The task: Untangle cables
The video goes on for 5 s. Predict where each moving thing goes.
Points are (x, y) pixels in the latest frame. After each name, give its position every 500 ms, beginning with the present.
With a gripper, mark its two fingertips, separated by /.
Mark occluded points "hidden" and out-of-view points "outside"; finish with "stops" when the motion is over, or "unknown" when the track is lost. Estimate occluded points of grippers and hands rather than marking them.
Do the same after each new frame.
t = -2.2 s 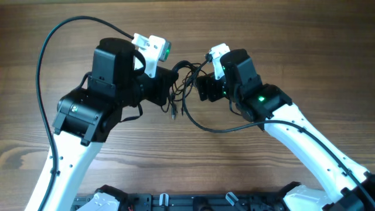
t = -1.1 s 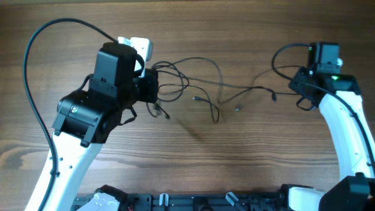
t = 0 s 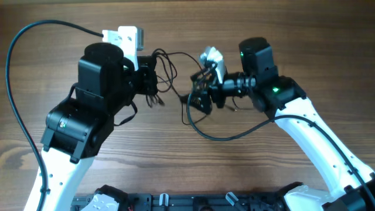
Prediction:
thick black cable: (176, 83) (182, 85) (179, 83) (179, 82) (180, 81) (181, 82) (183, 83) (225, 74) (193, 87) (188, 98) (187, 94)
long thin black cable: (186, 91) (189, 94) (187, 91) (187, 91) (187, 91) (188, 92) (189, 93) (221, 82) (193, 96) (193, 101) (195, 103)
short thin black cable: (170, 87) (176, 88) (175, 87) (176, 86) (177, 85) (179, 86) (181, 88) (223, 74) (196, 82) (196, 85) (194, 87)
robot's left gripper: (154, 59)/(154, 59) (168, 65)/(169, 65) (165, 61)/(165, 61) (167, 61)/(167, 61) (168, 62)/(169, 62) (168, 63)/(169, 63) (169, 64)/(171, 64) (150, 63)/(182, 68) (148, 68)/(180, 73) (148, 69)/(180, 73) (147, 75)/(178, 76)
robot's right gripper: (182, 99)/(192, 78) (179, 78)/(195, 59) (196, 86)/(217, 67) (169, 91)/(184, 67) (166, 71)/(176, 59) (169, 65)/(173, 60) (163, 61)/(164, 61) (242, 57)/(243, 57) (194, 69)/(194, 69) (197, 51)/(197, 51) (224, 105)/(253, 101)

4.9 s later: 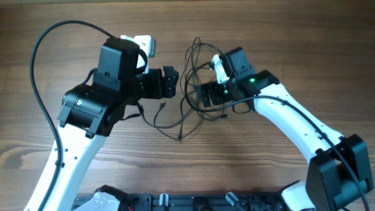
thick black cable: (186, 94) (188, 93) (190, 93) (190, 93) (190, 93) (190, 93) (190, 93) (190, 92) (190, 92) (203, 94) (221, 92)
long thin black cable: (195, 103) (196, 103) (196, 103) (197, 103) (197, 103) (197, 103) (197, 103) (197, 103) (197, 103) (207, 104) (210, 104)
short thin black cable: (193, 87) (195, 87) (197, 88) (198, 88) (198, 88) (198, 88) (198, 88) (198, 88) (198, 88) (206, 89) (211, 91)
robot's left gripper: (148, 74)/(177, 75) (155, 77)/(182, 78) (173, 80)/(190, 82) (172, 80)/(191, 82) (171, 80)/(191, 83) (170, 80)/(190, 82) (168, 79)/(192, 82) (167, 79)/(192, 82) (167, 80)/(192, 82) (165, 80)/(195, 83) (187, 80)/(213, 90)
robot's right gripper: (204, 97)/(229, 91) (213, 69)/(237, 66) (217, 77)/(228, 77) (235, 79)/(246, 80) (236, 82)/(237, 83) (242, 67)/(242, 67) (234, 92)/(245, 94) (224, 92)/(232, 94) (226, 84)/(227, 85) (241, 58)/(241, 58) (259, 37)/(259, 37)

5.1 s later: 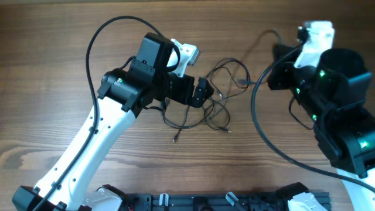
thick black cable: (226, 91) (237, 120) (239, 121) (239, 121) (236, 96) (249, 65) (260, 48) (273, 52) (322, 55) (362, 61) (368, 87)
long thin black cable: (210, 104) (210, 104) (210, 104) (210, 104) (212, 102) (217, 100) (223, 108) (223, 122) stops
robot's left gripper: (186, 82)/(212, 92) (186, 83)/(212, 93) (185, 86)/(211, 96) (185, 86)/(211, 96) (184, 87)/(210, 97) (188, 89)/(213, 100) (223, 71)/(243, 91) (202, 108)/(226, 121) (168, 105)/(193, 114) (176, 109)/(201, 118) (182, 108)/(207, 116)
robot's right gripper: (275, 47)/(275, 46) (251, 101)/(285, 103) (257, 107)/(288, 110) (256, 97)/(276, 101) (270, 51)/(270, 51) outside (264, 7)/(264, 6) outside outside outside outside

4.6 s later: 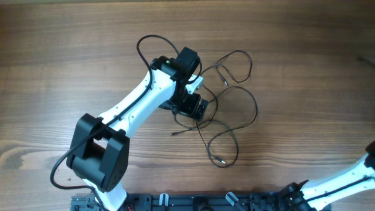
thick black cable: (369, 62) (368, 93) hidden (367, 97) (367, 97) (367, 97) hidden hidden (363, 98) stops
long thin black cable: (223, 124) (223, 124) (223, 124) (222, 116) (221, 94) (229, 67) (275, 38) (323, 75) (372, 113) stops
robot's left gripper: (177, 110)/(202, 118) (190, 104)/(213, 112) (164, 87)/(194, 99) (144, 98)/(177, 109) (143, 99)/(177, 110) (143, 100)/(177, 110) (146, 98)/(180, 108) (148, 96)/(182, 106) (150, 93)/(184, 103) (123, 78)/(158, 76) (129, 79)/(164, 79)
robot's right gripper: outside (366, 64)/outside (238, 79)/(266, 79) (235, 111)/(263, 119) (230, 118)/(230, 118) (234, 32)/(234, 32) outside outside (366, 60)/(374, 90) (229, 60)/(254, 46) (220, 85)/(230, 71)

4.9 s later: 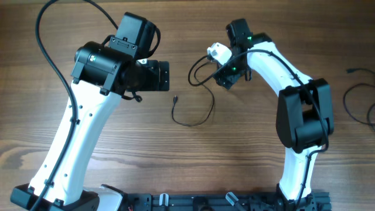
short thin black cable: (212, 84) hidden hidden (357, 126) (356, 126) (356, 124) (361, 121) (367, 118) stops
robot's left gripper: (128, 79)/(163, 79) (131, 78)/(166, 79) (136, 74)/(170, 74) (139, 75)/(173, 74) (139, 76)/(173, 76) (138, 77)/(172, 78) (138, 78)/(172, 80) (141, 79)/(175, 80) (144, 69)/(178, 71) (143, 70)/(177, 74) (143, 71)/(177, 77)
robot's right gripper: (219, 83)/(231, 66) (230, 65)/(230, 65) outside outside (325, 84)/(331, 95) (327, 141)/(327, 141) (354, 123)/(354, 123) outside outside (302, 131)/(351, 116) (287, 208)/(336, 188)

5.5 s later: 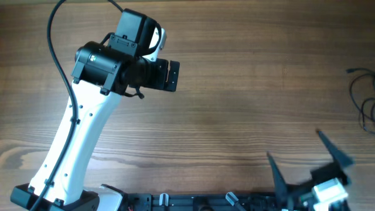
robot's left gripper: (143, 72)/(176, 78) (143, 72)/(176, 78) (143, 72)/(176, 78) (143, 71)/(176, 77) (142, 73)/(175, 79) (168, 72)/(202, 83) (217, 50)/(255, 67) (235, 5)/(269, 25) (95, 72)/(126, 78) (91, 99)/(116, 99) (101, 114)/(126, 109)
robot's right gripper: (271, 150)/(317, 128) (279, 104)/(313, 100) (285, 105)/(312, 111) (274, 107)/(300, 109) (273, 107)/(302, 109) (270, 110)/(304, 107) stops

